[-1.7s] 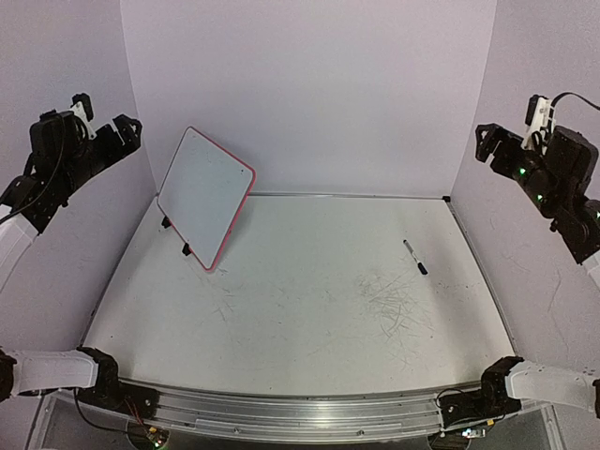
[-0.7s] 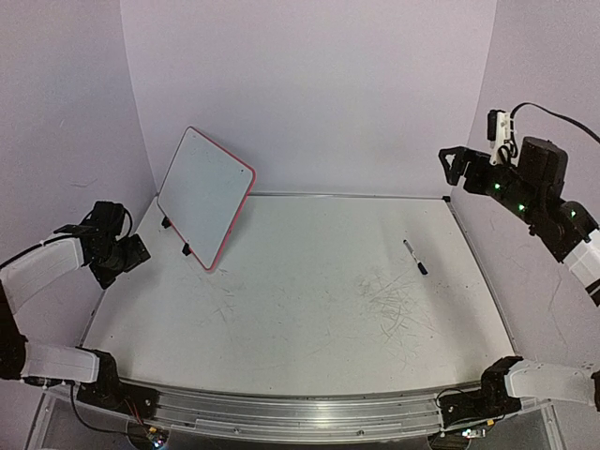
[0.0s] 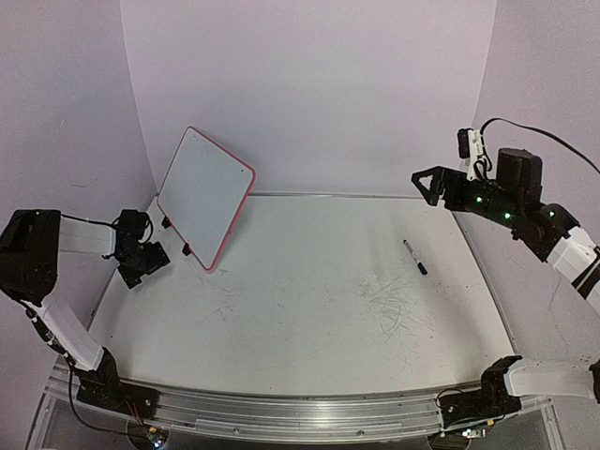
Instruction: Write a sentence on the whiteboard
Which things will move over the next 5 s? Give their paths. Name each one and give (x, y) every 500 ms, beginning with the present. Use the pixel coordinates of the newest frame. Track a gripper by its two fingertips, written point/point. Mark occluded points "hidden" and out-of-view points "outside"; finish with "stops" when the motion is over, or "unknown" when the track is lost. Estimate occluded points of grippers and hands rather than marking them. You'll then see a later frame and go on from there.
red-framed whiteboard: (206, 197) (207, 197) (208, 197) (209, 196) (213, 195) (216, 194) (217, 194) (219, 195) (221, 196) (233, 201) (281, 221)
left gripper: (166, 258)/(170, 262) (173, 253)/(177, 257) (179, 247)/(184, 253) (187, 245)/(192, 250) (198, 245)/(205, 250) (210, 245)/(217, 250) (211, 246)/(218, 252) (218, 248)/(225, 253) (227, 250)/(234, 254) (244, 257)/(252, 260) (299, 284)/(306, 286)
right gripper: (412, 179)/(414, 174) (410, 183)/(413, 178) (408, 186)/(411, 182) (407, 188)/(410, 183) (409, 187)/(412, 182) (410, 186)/(413, 181) (410, 189)/(413, 184) (409, 192)/(412, 187) (409, 195)/(412, 191) (409, 200)/(412, 196) (413, 214)/(415, 209)

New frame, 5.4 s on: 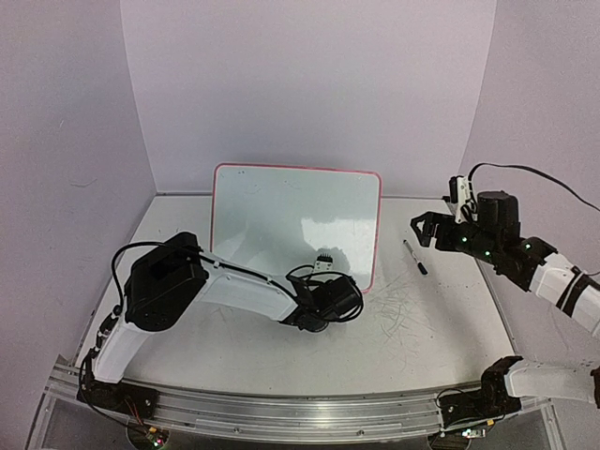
red-framed whiteboard: (295, 227) (295, 227) (295, 227) (295, 227) (303, 232) (315, 239) (324, 244) stops
left gripper: (315, 292)/(323, 293) (292, 273)/(303, 276) (251, 237)/(256, 241) (242, 232)/(247, 235) (242, 225)/(246, 229) (254, 223)/(258, 227) (263, 220)/(268, 224) (269, 218)/(273, 222) (275, 220)/(279, 224) stops
right gripper: (411, 224)/(413, 219) (357, 261)/(361, 256) (308, 293)/(316, 290) (313, 295)/(322, 293) (327, 298)/(334, 296) (345, 301)/(353, 299) (383, 277)/(389, 274) (431, 228)/(437, 224) (423, 237)/(431, 234) (409, 243)/(418, 241) (411, 248)/(418, 247)

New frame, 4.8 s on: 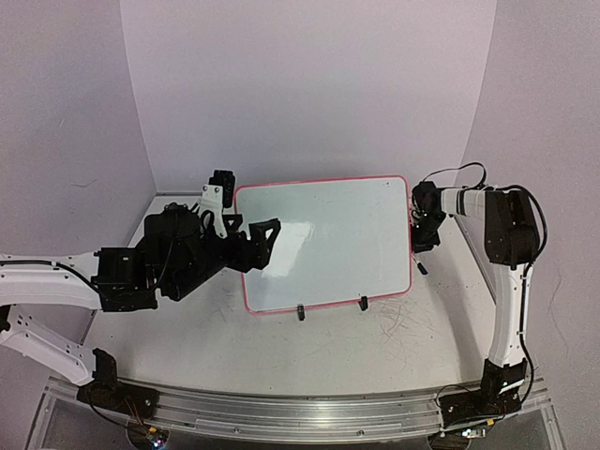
white marker pen: (413, 255) (418, 257) (442, 195) (373, 202) (364, 206) (354, 210) (347, 225) (344, 246) stops
dark marker cap: (422, 268) (424, 272) (436, 222) (368, 238) (355, 241) (342, 244) (329, 254) (322, 270) stops
left gripper: (277, 220)/(280, 225) (282, 223)/(286, 228) (311, 227)/(313, 233) (365, 243)/(367, 248) (354, 243)/(356, 249) (343, 244)/(345, 249) (332, 253)/(334, 258) (326, 269)/(328, 273) stops
right gripper: (409, 247)/(417, 245) (413, 250)/(419, 249) (440, 191)/(444, 187) (372, 194)/(376, 190) (367, 194)/(370, 190) (362, 193)/(365, 189) (350, 212)/(354, 208) (335, 244)/(338, 239) (327, 255)/(331, 250) (332, 255)/(335, 250) (327, 263)/(331, 258)

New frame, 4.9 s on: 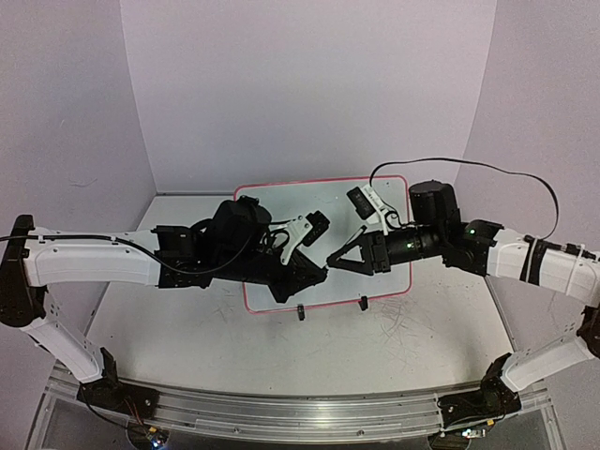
white marker pen: (344, 247) (344, 248) (355, 239) (396, 216) (440, 193) (440, 198) (440, 204) (441, 209) (421, 211) (392, 206) (361, 196)
dark marker cap: (321, 273) (322, 274) (323, 268) hidden hidden hidden hidden (196, 294) stops
left gripper: (324, 272)/(326, 277) (325, 273)/(327, 278) (327, 267)/(329, 273) (260, 265)/(263, 271) (188, 264)/(192, 269) (193, 290)/(199, 292) (196, 273)/(201, 276) (198, 249)/(203, 254) (219, 233)/(222, 238) (240, 221)/(242, 225) (248, 212)/(250, 216)
right gripper: (327, 262)/(331, 258) (324, 263)/(328, 259) (336, 250)/(340, 246) (380, 222)/(384, 218) (426, 194)/(429, 189) (424, 200)/(428, 195) (425, 206)/(429, 201) (426, 211)/(430, 207) (407, 214)/(411, 210) (377, 210)/(381, 206) (348, 200)/(352, 195)

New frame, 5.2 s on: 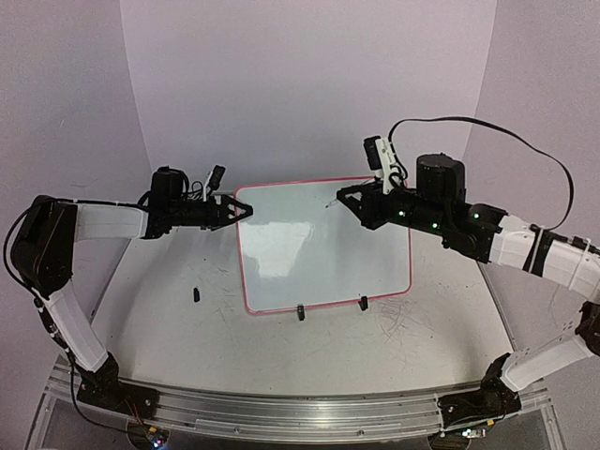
white marker pen: (350, 192) (331, 188) (305, 189) (276, 192) (274, 193) (272, 195) (264, 195) (262, 194) (258, 198) stops
left gripper: (250, 208)/(252, 213) (250, 214)/(252, 218) (247, 219)/(249, 224) (245, 222)/(248, 226) (244, 226)/(247, 230) (244, 227)/(246, 232) (244, 228)/(246, 232) (240, 229)/(243, 234) stops
right gripper: (337, 196)/(340, 191) (317, 192)/(321, 188) (291, 193)/(294, 188) (262, 196)/(267, 192) (261, 198)/(266, 193) (260, 201)/(265, 196) (253, 200)/(257, 195) (251, 198)/(256, 193) (246, 201)/(251, 197) stops

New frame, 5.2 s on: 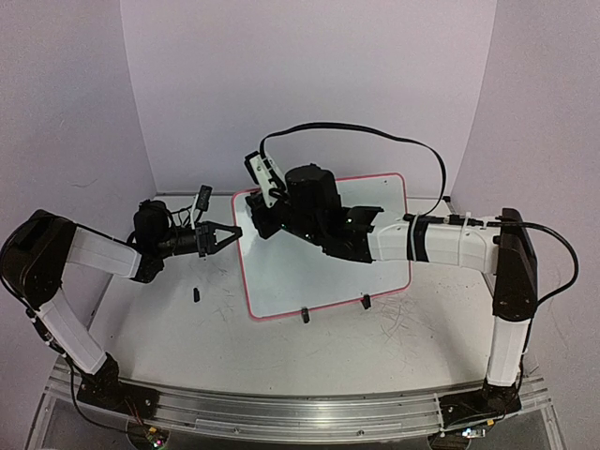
white marker pen: (258, 198) (259, 198) (257, 197) (257, 197) (257, 199) (257, 210) (262, 216) (267, 205) (267, 197) stops
right gripper: (246, 201)/(250, 196) (247, 200)/(252, 195) (246, 199)/(251, 195) (246, 199)/(250, 195) (246, 201)/(250, 197) (246, 212)/(251, 208) (250, 219)/(255, 214) (255, 207)/(260, 203) (256, 199)/(261, 195) stops

